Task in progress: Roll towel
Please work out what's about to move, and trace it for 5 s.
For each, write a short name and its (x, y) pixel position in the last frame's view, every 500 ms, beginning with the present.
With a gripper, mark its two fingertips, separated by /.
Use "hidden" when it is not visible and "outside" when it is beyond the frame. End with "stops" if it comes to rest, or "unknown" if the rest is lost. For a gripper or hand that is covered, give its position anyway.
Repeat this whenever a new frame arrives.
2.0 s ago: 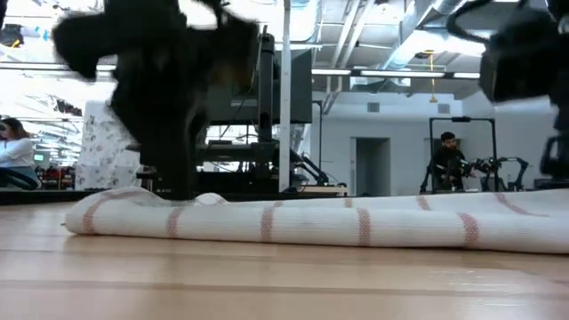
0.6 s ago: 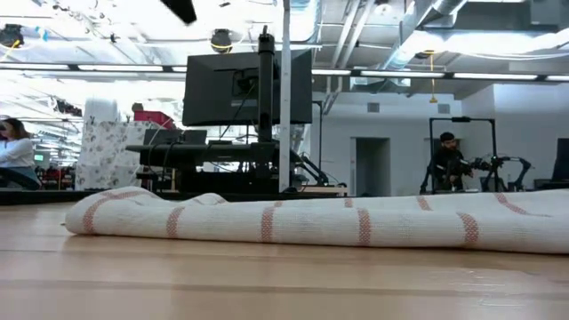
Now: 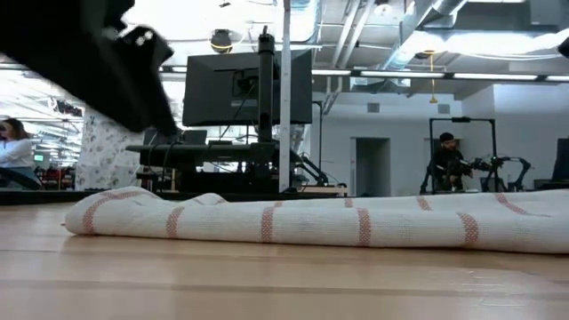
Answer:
robot's left gripper: (174, 131)/(147, 126) (181, 192)/(156, 217) (178, 209)/(150, 238) (191, 209)/(176, 235) (190, 210)/(175, 237) (200, 211)/(189, 233) (174, 241)/(174, 242) (28, 145)/(28, 144) (131, 139)/(131, 139) (182, 219)/(182, 219) (188, 221)/(185, 217)
robot's right gripper: outside outside/(539, 144) (558, 147)/(518, 147) (543, 179)/(502, 166) (558, 263)/(513, 229) (542, 264)/(506, 233) outside outside outside outside outside

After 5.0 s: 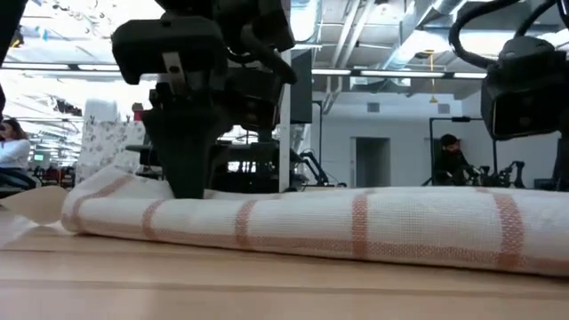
white towel with red stripes: (338, 223) (337, 220) (336, 222) (341, 220) (357, 207) (345, 205) (338, 204) (338, 204) (338, 205) (355, 205) (399, 205)
robot's left gripper: (188, 221)/(185, 217) (202, 193)/(198, 187) (191, 131)/(182, 120) (159, 223)/(154, 219) (207, 214)/(208, 213) (213, 208)/(215, 207) (227, 157)/(229, 154) (215, 196)/(217, 193) (216, 201)/(219, 200) (209, 203)/(212, 202) (203, 203)/(206, 202)
robot's right gripper: outside outside outside outside (563, 237)/(563, 237) (484, 208)/(484, 208) (424, 158)/(424, 158) (343, 173)/(343, 173) (334, 194)/(334, 194) (374, 220)/(374, 220) (428, 209)/(428, 209)

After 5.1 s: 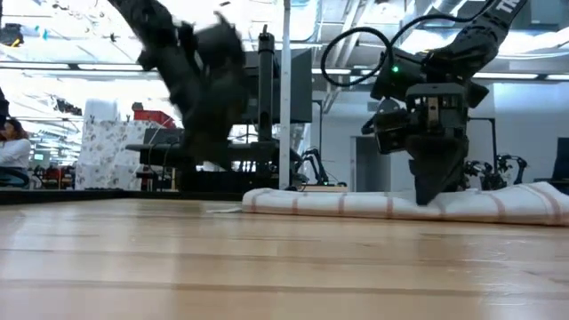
white towel with red stripes: (407, 205) (408, 206) (409, 207) (375, 205) (339, 202) stops
robot's left gripper: (231, 176)/(234, 174) (265, 188)/(268, 185) (283, 192)/(287, 190) (246, 204)/(249, 204) (235, 201)/(239, 201) (233, 109)/(236, 105) (242, 194)/(247, 194) (241, 204)/(247, 203) (246, 183)/(251, 181) (235, 53)/(235, 53) (207, 38)/(207, 37)
robot's right gripper: (419, 201)/(419, 201) (437, 163)/(437, 163) (521, 205)/(521, 205) (468, 216)/(468, 216) (423, 200)/(423, 200) (408, 107)/(408, 107) (422, 180)/(422, 180) (422, 206)/(422, 206) (430, 187)/(430, 187) (449, 27)/(449, 27) (480, 12)/(480, 12)

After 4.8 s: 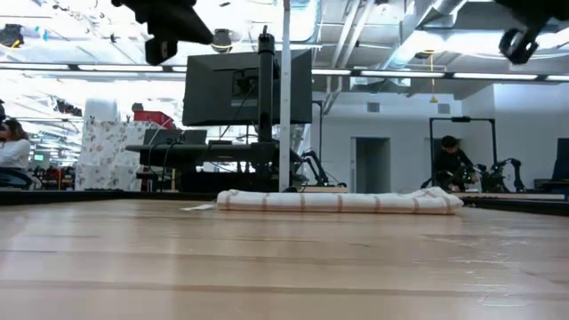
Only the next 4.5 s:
robot's left gripper: (212, 40)/(212, 39) (205, 32)/(205, 31) (204, 26)/(204, 25) (193, 68)/(193, 67) (154, 80)/(154, 79) (140, 95)/(139, 94) (142, 76)/(141, 75) stops
robot's right gripper: outside (466, 34)/(466, 34) (463, 69)/(463, 69) (462, 75)/(462, 75) stops

